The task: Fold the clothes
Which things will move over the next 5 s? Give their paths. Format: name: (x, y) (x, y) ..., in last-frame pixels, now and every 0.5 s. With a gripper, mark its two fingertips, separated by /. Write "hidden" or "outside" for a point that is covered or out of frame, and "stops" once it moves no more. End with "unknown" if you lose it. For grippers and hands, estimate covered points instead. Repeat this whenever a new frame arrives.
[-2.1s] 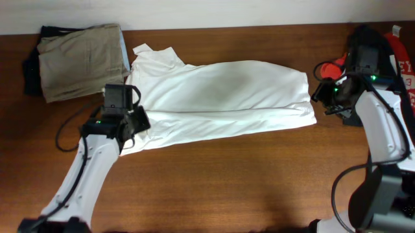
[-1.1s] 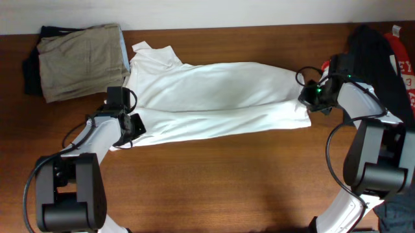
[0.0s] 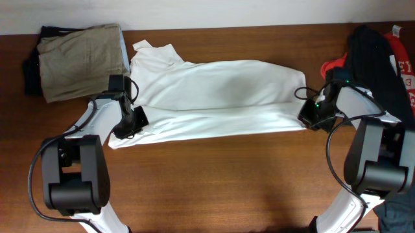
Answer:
white t-shirt: (207, 98) (214, 107) (214, 107) (204, 122) (204, 124) (204, 124) (204, 124) (204, 124) (204, 124) (205, 126) (204, 130)
robot's left gripper: (138, 130)/(138, 130) (132, 136)/(132, 136) (147, 127)/(147, 127) (136, 153)/(136, 153) (112, 74)/(144, 67) (136, 57)/(155, 58) (144, 68)/(144, 68) (144, 68)/(144, 68) (144, 69)/(144, 69) (141, 69)/(141, 69) (139, 81)/(139, 81)
robot's right gripper: (303, 125)/(303, 125) (339, 135)/(340, 136) (293, 132)/(293, 132) (304, 152)/(304, 152) (308, 94)/(340, 108) (299, 107)/(328, 119) (298, 89)/(327, 98) (281, 83)/(305, 91) (298, 82)/(299, 82) (295, 87)/(305, 91) (302, 95)/(302, 95)

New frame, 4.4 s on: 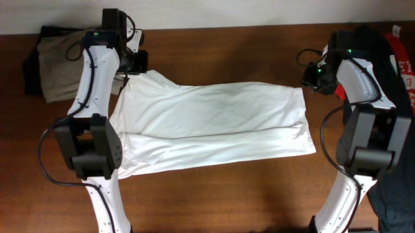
white t-shirt: (205, 125) (204, 129) (206, 133) (208, 138) (216, 144) (224, 148) (226, 149) (191, 135) (181, 133) (187, 132) (194, 130)
robot's left gripper: (141, 69)/(141, 69) (140, 70)/(140, 70) (140, 130)/(140, 130) (142, 148)/(142, 148) (138, 142)/(138, 142) (126, 161)/(144, 156) (171, 143)/(171, 143) (131, 130)/(131, 130) (117, 127)/(118, 127) (92, 105)/(123, 97) (96, 105)/(126, 96)
robot's right gripper: (301, 82)/(312, 87) (301, 92)/(301, 92) (314, 112)/(316, 113) (294, 118)/(315, 126) (308, 125)/(308, 125) (314, 123)/(333, 134) (316, 117)/(320, 119) (287, 116)/(295, 119) (251, 126)/(253, 126) (285, 105)/(313, 111) (260, 129)/(264, 130)

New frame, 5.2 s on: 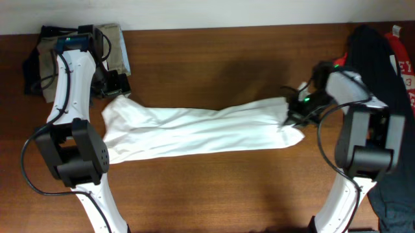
robot's left gripper: (96, 105)/(126, 96) (96, 105)/(126, 96) (96, 105)/(126, 97) (96, 106)/(127, 97) (96, 106)/(127, 97) (96, 106)/(127, 98) (96, 106)/(127, 97) (96, 106)/(127, 97) (135, 100)/(151, 95) (217, 109)/(217, 109) (189, 121)/(189, 121)
robot's right gripper: (283, 126)/(284, 126) (252, 107)/(252, 107) (208, 120)/(221, 118) (216, 123)/(231, 123) (221, 103)/(245, 106) (222, 114)/(232, 116) (223, 113)/(231, 115) (216, 105)/(217, 106) (244, 75)/(257, 78) (248, 118)/(249, 118) (257, 114)/(257, 114)

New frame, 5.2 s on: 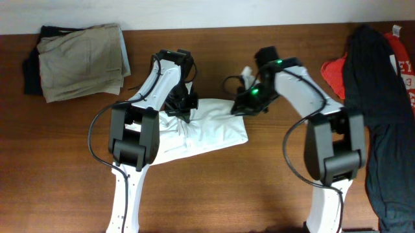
white t-shirt: (186, 131) (206, 129) (222, 127) (231, 125) (240, 123) (227, 123) (201, 121) (203, 116) (217, 117) stops
robot's left gripper: (189, 120)/(189, 120) (185, 109)/(189, 109) (133, 92)/(162, 85) (133, 114)/(160, 106) (149, 111)/(175, 107) (191, 119)/(208, 113) (138, 100)/(139, 99) (205, 100)/(206, 100) (229, 106)/(235, 106) (202, 98)/(225, 101) (226, 117)/(237, 121)
robot's right gripper: (234, 112)/(237, 112) (261, 119)/(261, 119) (300, 85)/(318, 91) (262, 99)/(268, 100) (283, 92)/(308, 104) (323, 55)/(353, 71) stops

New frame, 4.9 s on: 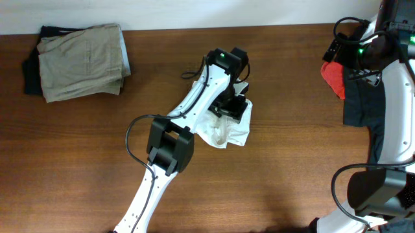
white t-shirt: (219, 118) (226, 121) (245, 130) (248, 131) (245, 131) (235, 130) (234, 129) (237, 130) (241, 131) (241, 127) (184, 96)
robot's left gripper: (223, 115)/(241, 121) (232, 111)/(232, 111) (260, 137)/(260, 137) (208, 82)/(226, 86) (218, 130)/(218, 130) (221, 87)/(222, 88) (222, 74)/(226, 74) (268, 126)/(271, 127) (188, 97)/(208, 102) (228, 116)/(228, 116) (134, 56)/(135, 56)

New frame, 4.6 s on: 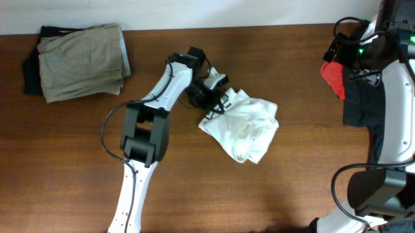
white t-shirt: (241, 125) (175, 92) (110, 58) (79, 45) (78, 49) stops
robot's left gripper: (224, 112)/(224, 112) (131, 48)/(132, 48) (82, 37)/(83, 37) (39, 59)/(67, 48) (62, 55)/(62, 55) (90, 38)/(90, 38) (65, 28)/(99, 17) (25, 153)/(93, 164) (93, 129)/(136, 136) (103, 148)/(137, 145) (99, 151)/(133, 146)

